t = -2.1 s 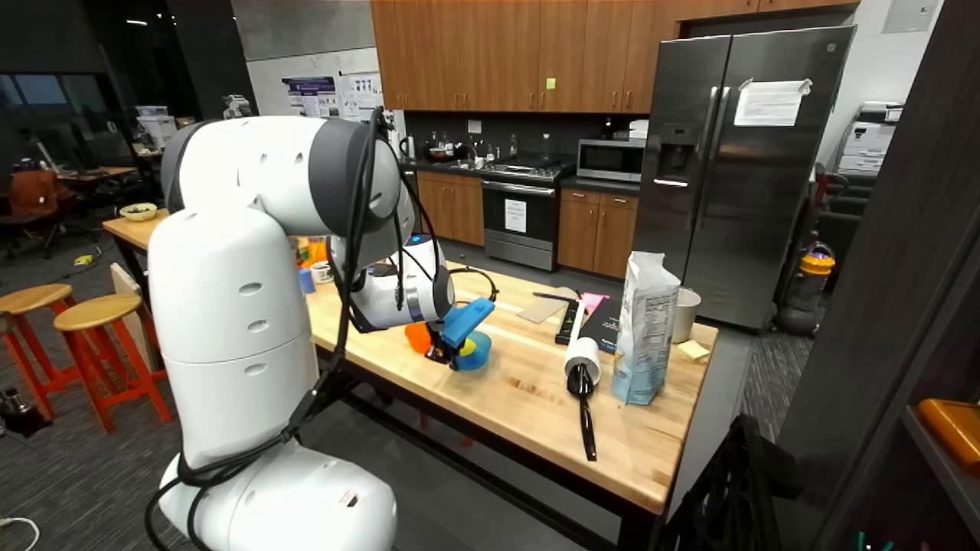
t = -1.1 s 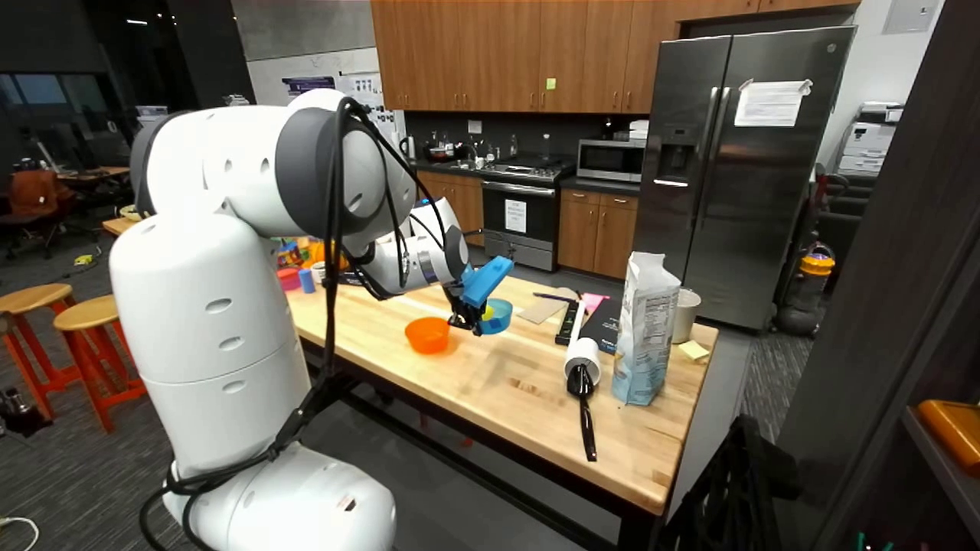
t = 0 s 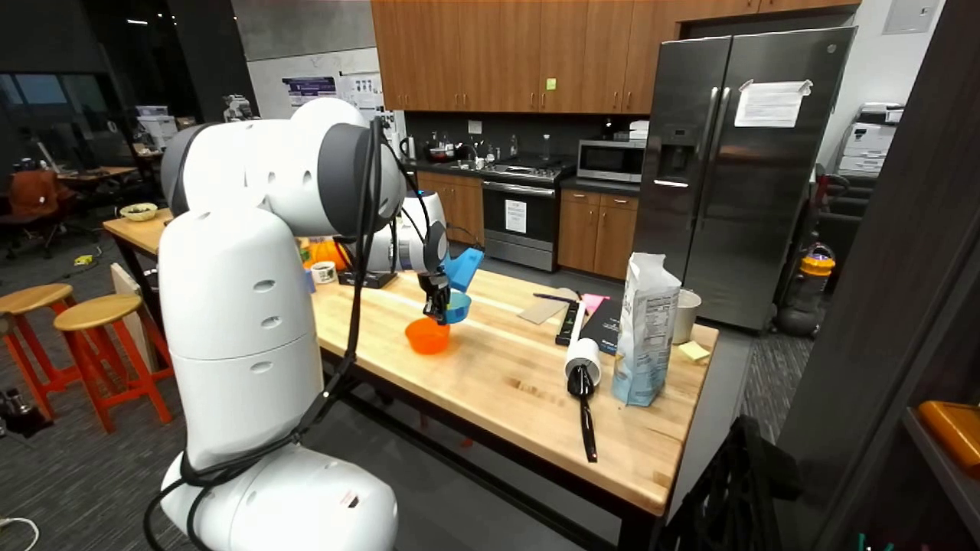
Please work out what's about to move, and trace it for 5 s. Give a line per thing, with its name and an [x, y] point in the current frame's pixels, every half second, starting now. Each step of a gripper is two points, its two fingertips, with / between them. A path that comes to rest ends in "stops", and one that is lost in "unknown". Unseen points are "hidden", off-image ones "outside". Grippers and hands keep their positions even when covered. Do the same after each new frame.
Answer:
blue bowl: [450, 308] [441, 314] [433, 320] [426, 326] [426, 332] stops
yellow toy lemon: [446, 305] [437, 310] [428, 316] [422, 321] stops
gripper: [443, 322]/[443, 324] [429, 325]/[429, 326] [424, 331]/[424, 332] [416, 337]/[415, 338] [416, 345]/[415, 346] [416, 346]/[415, 347] [417, 343]/[414, 348] [423, 328]/[416, 345] [427, 318]/[418, 341] [436, 307]/[426, 330] [444, 280]/[431, 305]

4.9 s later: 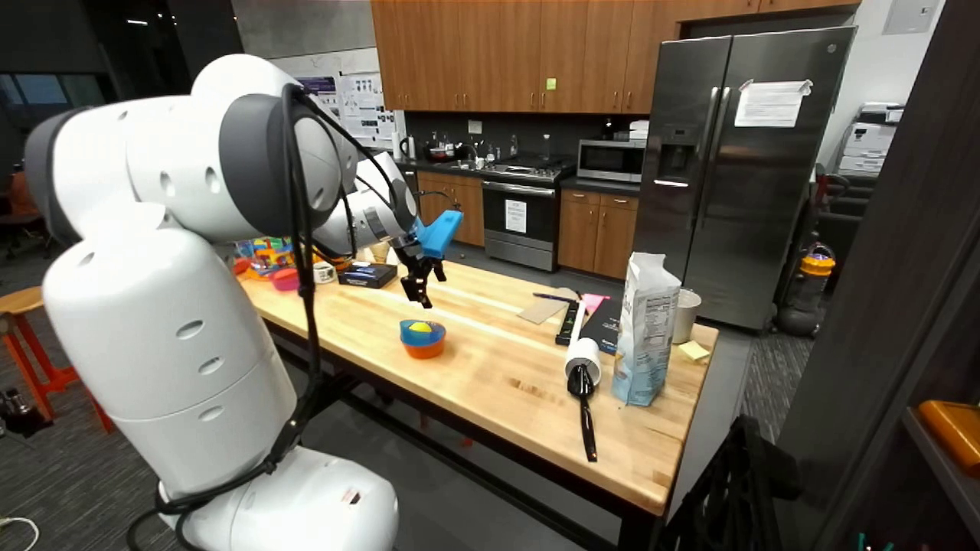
gripper: [442, 283]/[430, 307] [449, 280]/[434, 303] [430, 297]/[425, 306] [407, 314]/[407, 314] [403, 331]/[403, 332] [393, 338]/[392, 338] [392, 331]/[392, 331] [425, 326]/[424, 326] [431, 328]/[431, 328] [417, 336]/[417, 336] [420, 331]/[420, 331]

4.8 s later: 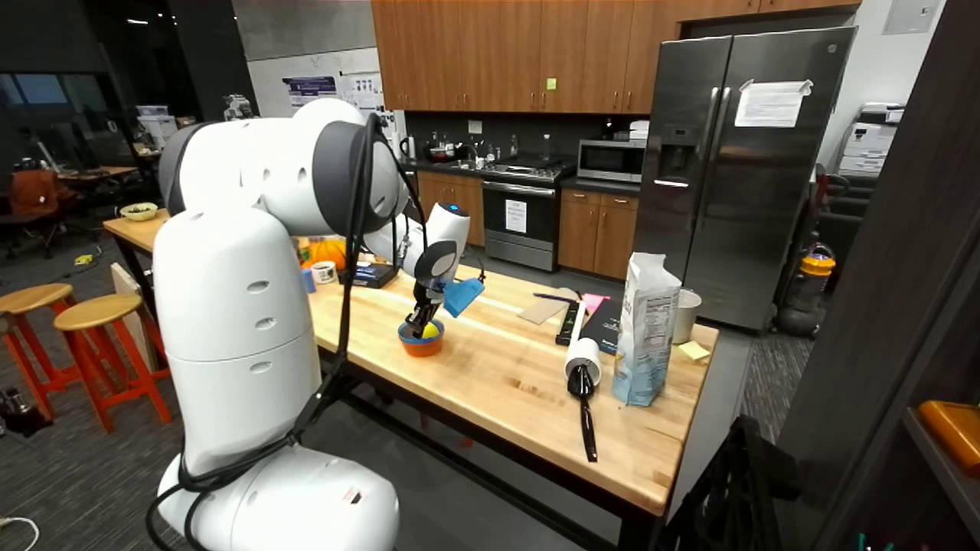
gripper: [417, 336]/[417, 336] [424, 322]/[424, 322] [426, 316]/[425, 317] [431, 310]/[427, 315] [484, 304]/[472, 323] [471, 303]/[452, 327] [432, 283]/[411, 308] [417, 277]/[396, 304] [409, 295]/[383, 323] stops

